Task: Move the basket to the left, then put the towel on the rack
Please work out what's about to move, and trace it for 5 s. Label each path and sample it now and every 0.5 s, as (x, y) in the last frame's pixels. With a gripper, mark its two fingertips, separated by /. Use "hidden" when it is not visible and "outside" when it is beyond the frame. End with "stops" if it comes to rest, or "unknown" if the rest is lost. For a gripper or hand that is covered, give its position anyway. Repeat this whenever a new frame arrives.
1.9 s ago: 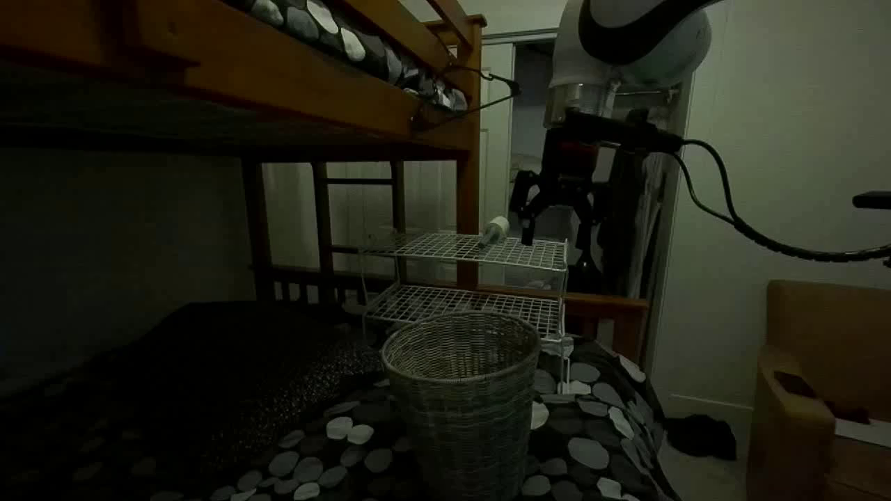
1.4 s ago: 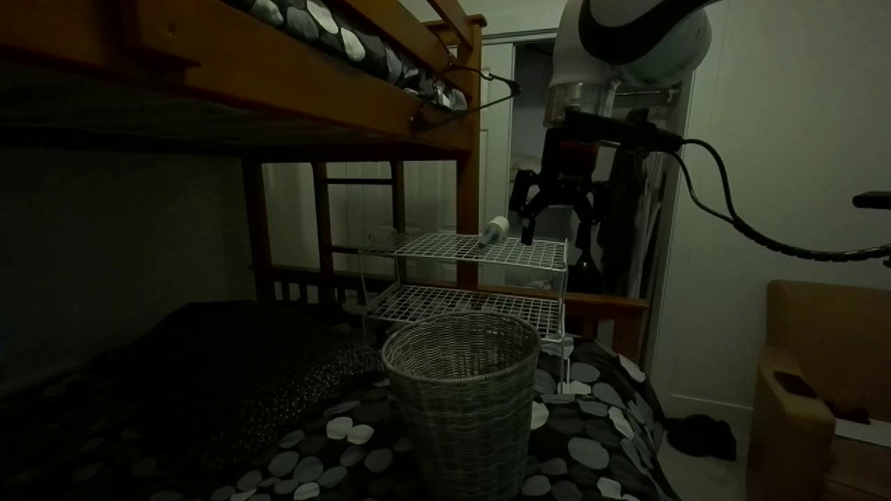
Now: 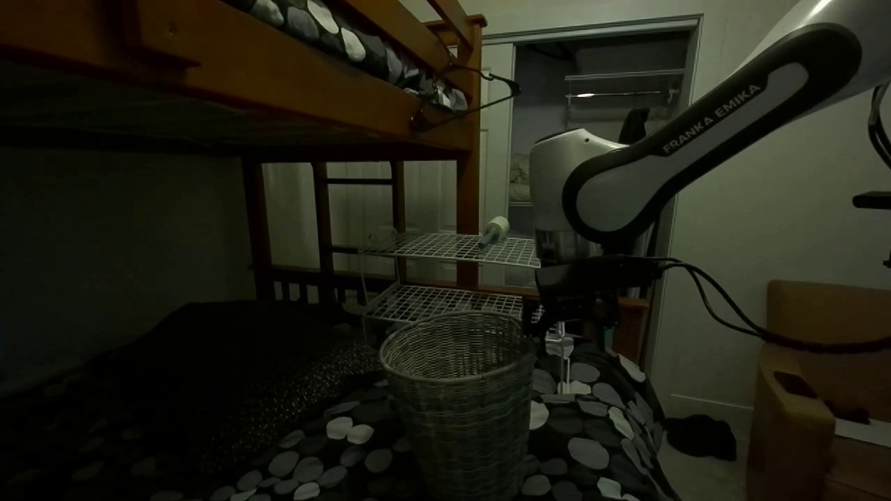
woven wicker basket: (458, 409) (459, 409) (460, 409) (454, 408) (420, 404) (385, 400) (332, 404) (248, 418) (165, 433) (108, 450) (68, 469)
gripper: (598, 348)/(546, 354) (583, 343)/(530, 342) (565, 320)/(513, 313) (553, 378)/(502, 371) (533, 380)/(510, 377) (493, 371)/(490, 371) (411, 339)/(410, 338) (377, 359)/(377, 359) (297, 393)/(297, 393) outside outside

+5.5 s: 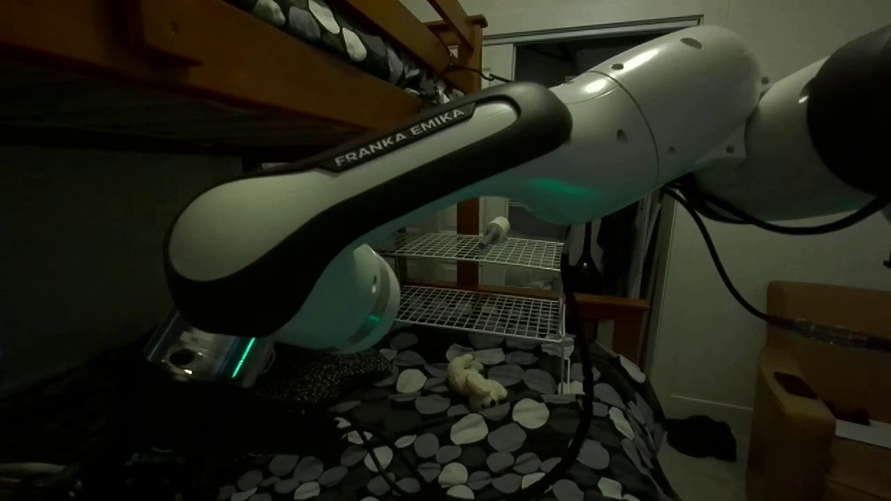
white towel: hidden hidden hidden hidden hidden hidden hidden hidden hidden (381, 473) (400, 441)
gripper: outside outside (310, 407)/(233, 407) outside outside outside outside outside outside (406, 383)/(405, 383) (456, 268)/(455, 268)

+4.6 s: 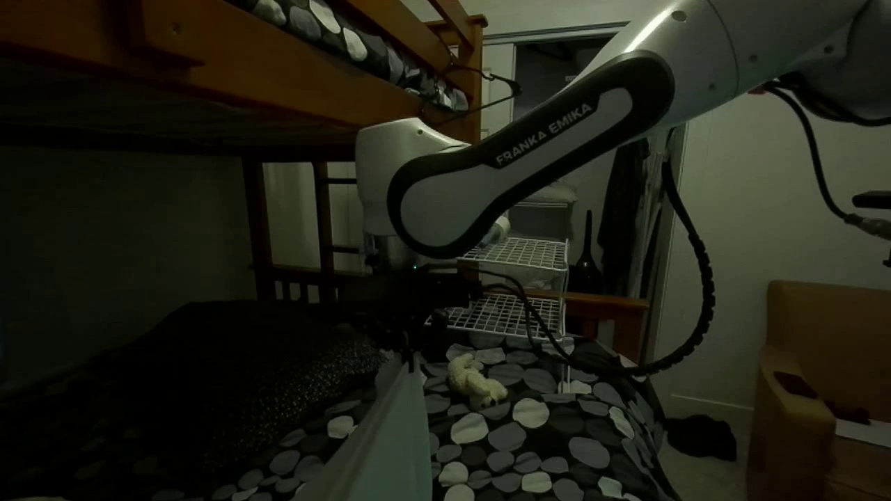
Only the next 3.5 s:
white towel: (381, 473) (404, 433) (427, 394) (449, 340) (471, 246) (504, 254) (540, 242) (547, 273)
gripper: (410, 368)/(408, 368) (464, 245)/(464, 245) (462, 227)/(461, 227) (446, 181)/(445, 181) (506, 102)/(506, 102) (518, 101)/(517, 101) (568, 86)/(567, 86) (574, 138)/(567, 132)

